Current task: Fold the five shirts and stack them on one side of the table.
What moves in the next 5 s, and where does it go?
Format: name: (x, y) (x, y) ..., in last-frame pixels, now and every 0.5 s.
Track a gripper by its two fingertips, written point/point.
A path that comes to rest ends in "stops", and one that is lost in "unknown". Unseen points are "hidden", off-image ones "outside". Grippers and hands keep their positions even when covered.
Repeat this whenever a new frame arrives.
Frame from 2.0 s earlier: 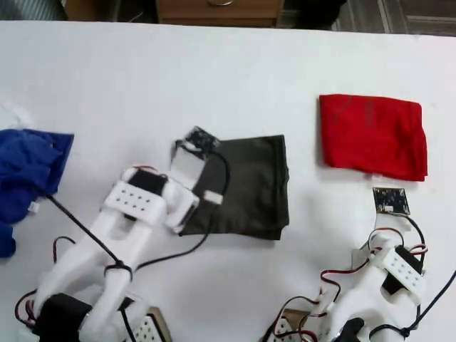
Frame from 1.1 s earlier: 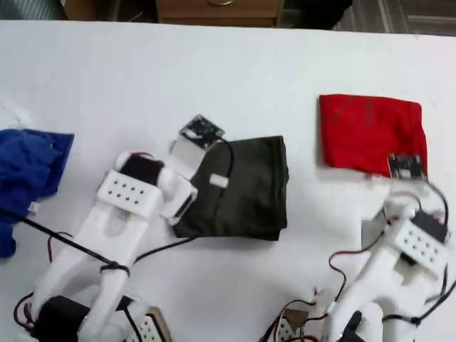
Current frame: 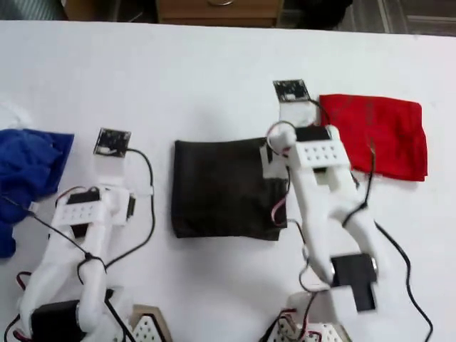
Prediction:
dark green folded shirt: (229, 188) (229, 188) (229, 188) (253, 177) (300, 152) (346, 126) (368, 121) (379, 122) (387, 123) stops
right gripper: (278, 158)/(299, 156) (268, 158)/(288, 157) (266, 158)/(278, 157) (292, 142)/(299, 142) (333, 114)/(340, 113) (373, 92)/(380, 89) (402, 95)/(410, 92) (412, 97)/(421, 95) (417, 98)/(428, 95) (403, 89)/(420, 86) (354, 122)/(366, 117)

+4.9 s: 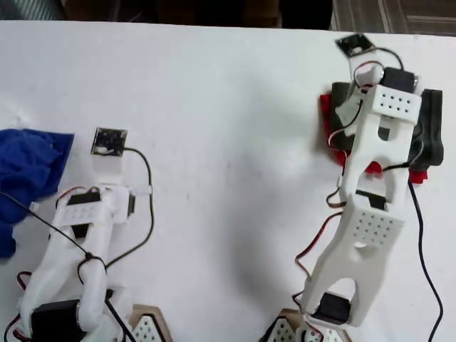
left gripper: (113, 192)/(126, 194) (113, 192)/(126, 194) (113, 192)/(126, 194) (113, 192)/(126, 194) (114, 192)/(127, 194) (115, 193)/(128, 195) (87, 184)/(104, 185) (43, 180)/(63, 178) (20, 170)/(44, 168) (22, 160)/(39, 159) (30, 152)/(36, 152)
right gripper: (352, 120)/(365, 114) (361, 133)/(372, 127) (359, 125)/(369, 120) (347, 132)/(357, 127) (323, 188)/(333, 184) (312, 228)/(321, 224) stops

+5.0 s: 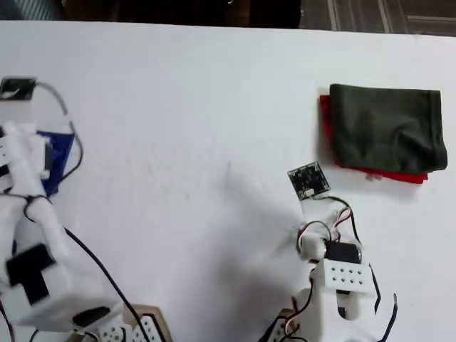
blue printed shirt: (26, 177) (56, 182) (153, 130) (160, 188) (150, 192) (148, 192) (147, 192) (147, 192) (147, 192) (146, 191) (140, 190)
left gripper: (30, 152)/(36, 152) (101, 121)/(109, 124) (123, 34)/(135, 34) (103, 123)/(112, 124) (65, 156)/(73, 157) (55, 153)/(63, 153) stops
right gripper: (313, 229)/(322, 225) (313, 229)/(322, 225) (313, 229)/(322, 225) (310, 227)/(320, 222) (288, 215)/(301, 209) (242, 218)/(258, 206) (223, 225)/(239, 212) (222, 227)/(237, 215) (219, 225)/(235, 212) (218, 220)/(230, 210) (221, 203)/(227, 199)

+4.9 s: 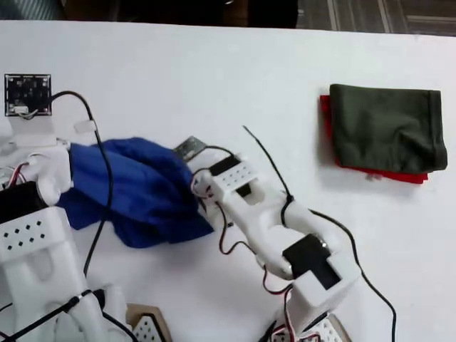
blue printed shirt: (140, 190) (147, 186) (173, 165) (217, 127) (227, 127) (250, 160) (274, 180) (235, 246) (232, 199) (221, 180) (217, 165)
left gripper: (53, 151)/(61, 151) (68, 157)/(76, 157) (89, 130)/(98, 132) (63, 77)/(73, 78) (32, 78)/(49, 81) (34, 94)/(52, 97) (48, 128)/(67, 130) (9, 178)/(33, 174) (41, 145)/(60, 145) (73, 122)/(85, 122) (90, 94)/(99, 95)
right gripper: (216, 212)/(222, 207) (247, 167)/(254, 164) (309, 107)/(317, 106) (378, 50)/(389, 51) (418, 33)/(433, 35) (444, 64)/(450, 70) (452, 93)/(455, 98) (455, 260)/(455, 267) (411, 95)/(429, 97) (357, 70)/(369, 69) (328, 50)/(337, 48)

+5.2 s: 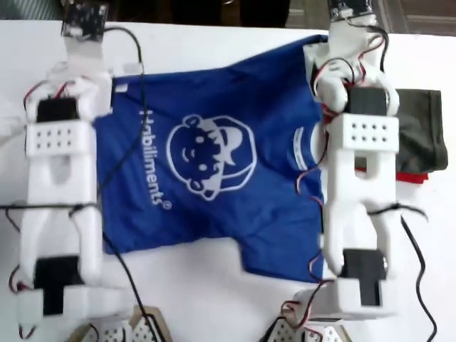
blue printed shirt: (217, 160) (216, 182) (215, 186) (217, 191) (219, 199) (219, 202) stops
left gripper: (93, 82)/(101, 83) (118, 118)/(125, 119) (122, 135)/(129, 137) (120, 163)/(127, 165) (120, 202)/(127, 204) (122, 227)/(129, 229) (122, 232)/(129, 235) (121, 237)/(129, 239) (119, 232)/(136, 236) (116, 202)/(139, 208) (116, 178)/(133, 183)
right gripper: (323, 43)/(332, 41) (299, 89)/(306, 88) (298, 107)/(306, 105) (309, 120)/(317, 118) (321, 165)/(329, 162) (325, 206)/(333, 203) (326, 218)/(334, 215) (323, 227)/(331, 222) (317, 235)/(329, 227) (308, 216)/(325, 204) (290, 184)/(306, 173)

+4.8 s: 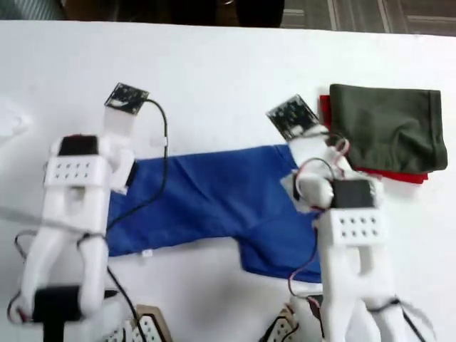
blue printed shirt: (219, 204) (219, 204) (215, 192) (214, 180) stops
left gripper: (114, 178)/(131, 183) (118, 178)/(137, 182) (120, 154)/(133, 159) (119, 139)/(134, 143) (111, 133)/(127, 139) (111, 163)/(127, 168) (111, 199)/(125, 203) (110, 207)/(125, 212) stops
right gripper: (295, 187)/(312, 176) (281, 180)/(298, 170) (282, 160)/(294, 152) (286, 148)/(298, 140) (277, 146)/(291, 137) (265, 173)/(279, 162) (249, 216)/(262, 203) (237, 238)/(249, 223) (240, 237)/(253, 222) (252, 219)/(266, 206) (244, 227)/(258, 213)

